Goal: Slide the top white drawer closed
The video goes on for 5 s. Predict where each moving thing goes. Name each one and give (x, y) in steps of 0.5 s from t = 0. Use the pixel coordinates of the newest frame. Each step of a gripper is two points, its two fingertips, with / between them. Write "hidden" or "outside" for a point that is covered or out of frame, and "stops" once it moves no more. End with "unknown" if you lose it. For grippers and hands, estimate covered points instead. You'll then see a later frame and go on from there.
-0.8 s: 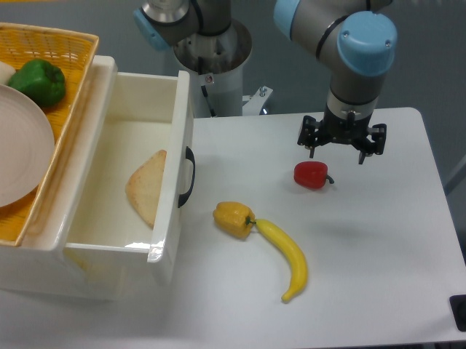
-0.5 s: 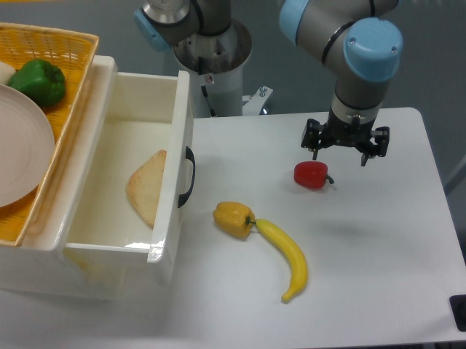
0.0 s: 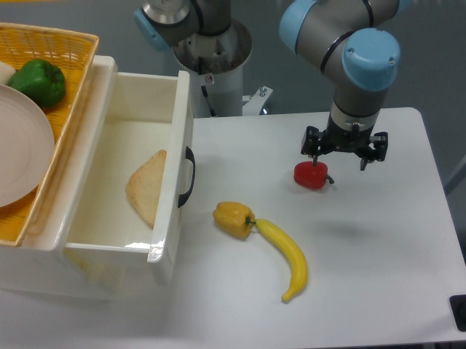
white drawer with black handle: (131, 173) (131, 173) (131, 173) (131, 173) (130, 173) (123, 173) (117, 173) (99, 173) (82, 173) (74, 173) (72, 173)
slice of bread: (149, 187) (149, 187) (149, 187) (149, 187) (147, 187) (141, 187) (135, 187) (118, 187) (103, 187) hidden hidden
gripper: (360, 166)/(316, 163) (351, 164)/(308, 160) (314, 175)/(273, 180) (271, 193)/(231, 194) (251, 200)/(211, 199) (243, 201)/(203, 199) (235, 201)/(194, 198) (218, 201)/(177, 197) (200, 203)/(158, 197) (192, 205)/(151, 198) (190, 204)/(149, 197)

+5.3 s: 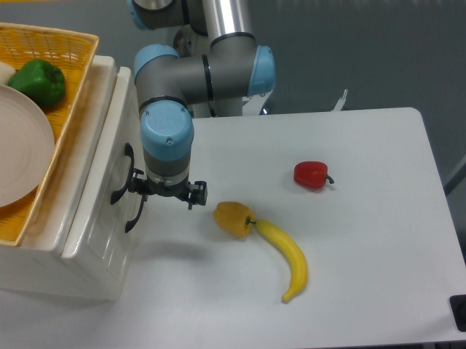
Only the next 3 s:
gripper: (189, 205)/(147, 197) (187, 204)/(146, 196) (184, 204)/(143, 195) (252, 207)/(209, 202) (337, 175)/(293, 179) (379, 146)/(337, 154) (403, 139)/(358, 139)

